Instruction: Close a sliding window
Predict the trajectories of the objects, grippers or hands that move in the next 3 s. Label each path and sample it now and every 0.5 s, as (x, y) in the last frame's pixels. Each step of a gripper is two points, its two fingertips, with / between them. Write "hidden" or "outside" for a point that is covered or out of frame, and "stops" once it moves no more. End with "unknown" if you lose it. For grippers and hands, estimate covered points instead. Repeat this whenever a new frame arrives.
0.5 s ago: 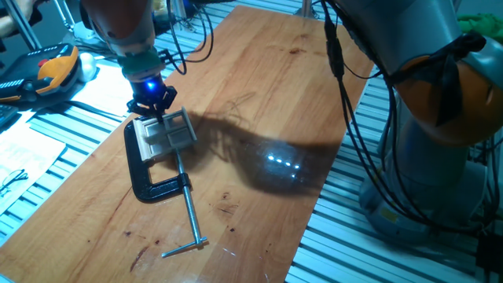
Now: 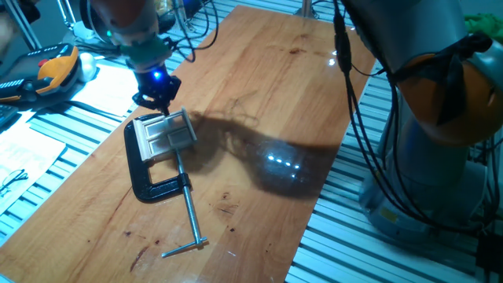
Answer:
gripper: (165, 111)/(165, 111) (162, 105)/(162, 105) (167, 101)/(167, 101) (174, 98)/(174, 98) (178, 97)/(178, 97) stops

